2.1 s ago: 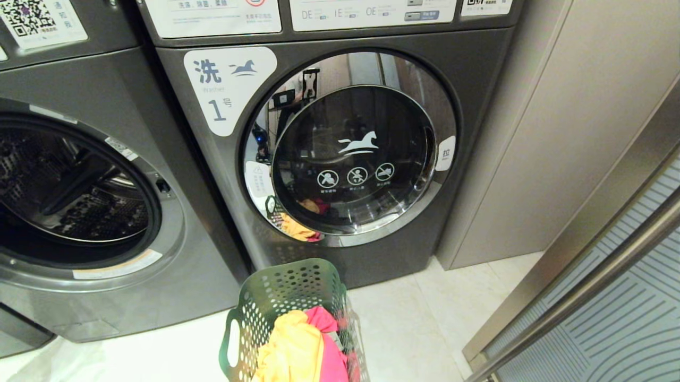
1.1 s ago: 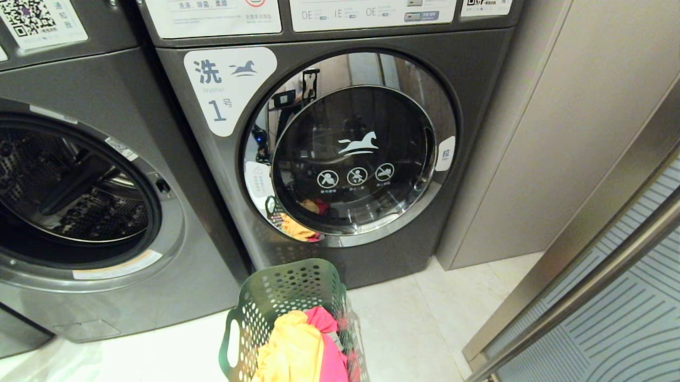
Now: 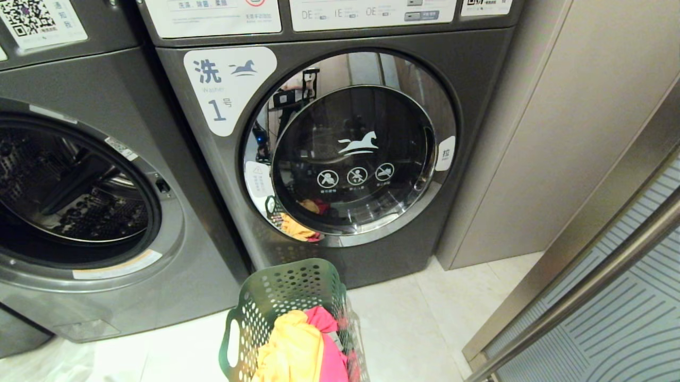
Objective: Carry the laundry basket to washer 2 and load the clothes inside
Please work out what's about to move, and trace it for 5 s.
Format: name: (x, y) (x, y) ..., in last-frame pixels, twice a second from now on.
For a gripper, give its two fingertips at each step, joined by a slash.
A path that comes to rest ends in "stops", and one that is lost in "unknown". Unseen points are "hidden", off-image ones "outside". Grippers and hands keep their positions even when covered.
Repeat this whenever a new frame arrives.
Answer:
green perforated laundry basket: (294, 333) (294, 333) (294, 333) (294, 333) (294, 333) (294, 333) (294, 333) (294, 333) (312, 333) (346, 332) (381, 331)
yellow garment: (290, 353) (290, 353) (290, 353) (290, 353) (290, 353) (290, 353) (290, 353) (290, 353) (305, 352) (334, 350) (364, 348)
pink-red garment: (327, 350) (327, 350) (327, 350) (327, 350) (327, 350) (327, 350) (327, 350) (327, 350) (342, 350) (371, 349) (400, 349)
grey garment: (337, 344) (337, 344) (337, 344) (337, 344) (337, 344) (337, 344) (337, 344) (337, 344) (352, 344) (381, 345) (410, 346)
robot's left gripper: outside outside (13, 342)/(16, 341) outside outside outside stops

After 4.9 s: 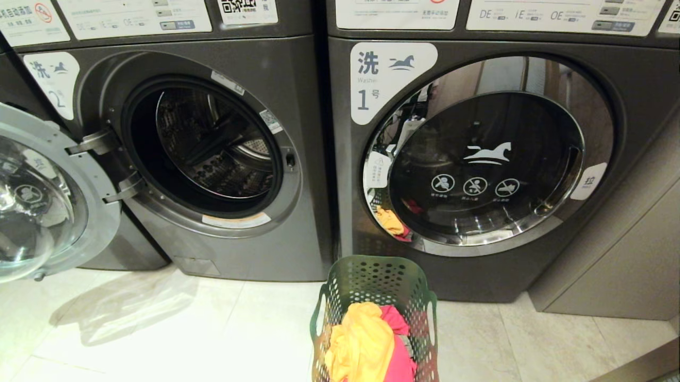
green perforated laundry basket: (375, 331) (416, 331) (456, 331) (492, 331) (526, 331) (543, 339) (575, 352) (585, 356) (586, 356) (587, 354) (590, 347)
yellow garment: (359, 348) (393, 348) (427, 348) (461, 348) (496, 348) (513, 354) (547, 367) (557, 372) (558, 372) (560, 370) (569, 366)
pink-red garment: (395, 349) (428, 350) (461, 350) (495, 350) (529, 350) (545, 356) (567, 366) (574, 370) (575, 370) (577, 368) (588, 364)
grey garment: (406, 346) (436, 346) (468, 346) (501, 346) (532, 346) hidden hidden hidden hidden hidden hidden

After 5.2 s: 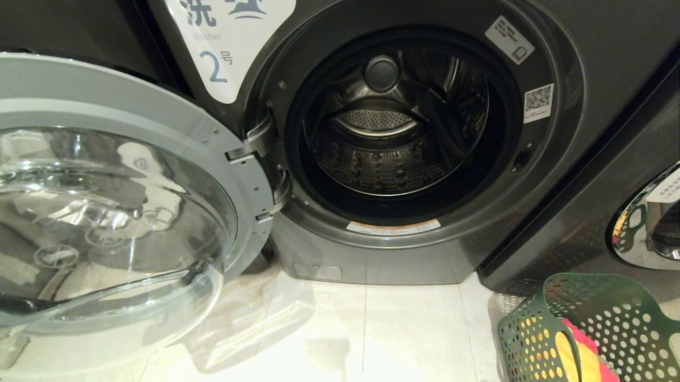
robot's right gripper: outside outside outside outside outside (678, 351)/outside (652, 343)/outside (596, 343)/(643, 367) (576, 357)/(621, 380) (564, 365)/(605, 380) (551, 344)/(587, 354)

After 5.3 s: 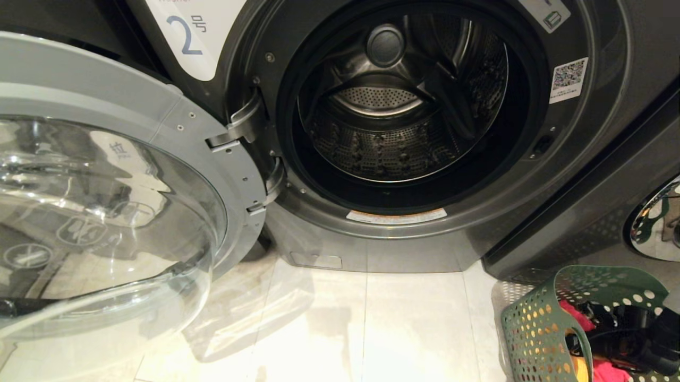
yellow garment: (575, 364) (574, 362) (574, 362) (575, 361) (577, 357) (588, 355) (616, 354) (648, 348) (664, 322) (650, 296) (590, 238)
pink-red garment: (592, 349) (591, 352) (591, 356) (592, 358) (593, 358) (596, 361) (601, 362) (615, 354) (629, 320) (593, 285) (516, 263)
robot's right gripper: (548, 338)/(584, 341) (539, 346)/(574, 347) (535, 363)/(568, 366) (545, 362)/(561, 364) (559, 357)/(570, 359) (581, 363)/(593, 367) (624, 376)/(639, 381) outside outside outside (613, 216)/(625, 204)

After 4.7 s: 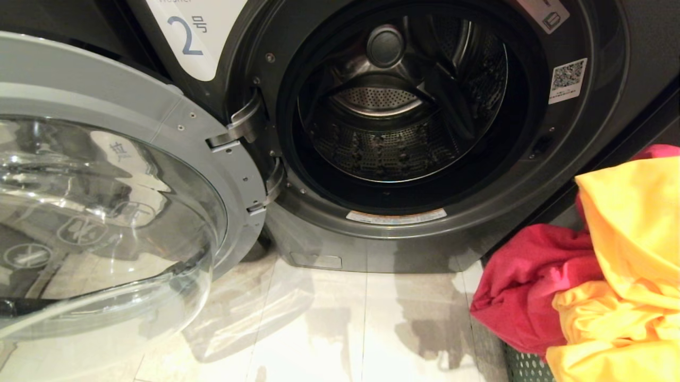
yellow garment: (635, 286) (536, 205) (440, 167) (397, 151) (388, 134) (389, 129) (377, 146) (368, 155) stops
pink-red garment: (563, 274) (486, 242) (442, 208) (419, 207) (413, 208) (410, 209) (408, 206) stops
robot's right gripper: outside (534, 170)/(550, 163) (452, 138)/(468, 135) (408, 128)/(423, 126) (391, 93)/(405, 91) (407, 100)/(421, 97) (398, 106)/(432, 100) (385, 146)/(428, 137) (403, 209)/(452, 202) (423, 229)/(478, 230) (405, 224)/(458, 225)

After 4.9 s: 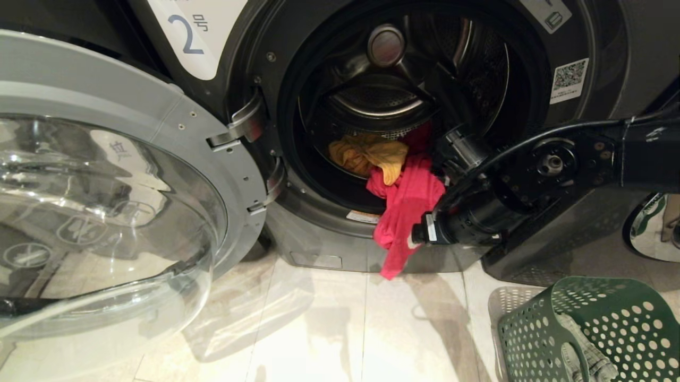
pink-red garment: (407, 204) (406, 204) (405, 204) (405, 204) (405, 204) (404, 205) (404, 205) (403, 204) (401, 200) (399, 191) (388, 162)
robot's right gripper: (410, 238)/(464, 238) (407, 232)/(456, 227) (385, 219)/(429, 215) (382, 222)/(425, 218) (389, 218)/(431, 214) (375, 210)/(418, 206) (369, 205)/(411, 194) (384, 200)/(418, 192) (413, 192)/(416, 192) (405, 157)/(408, 156) (396, 121)/(400, 120)

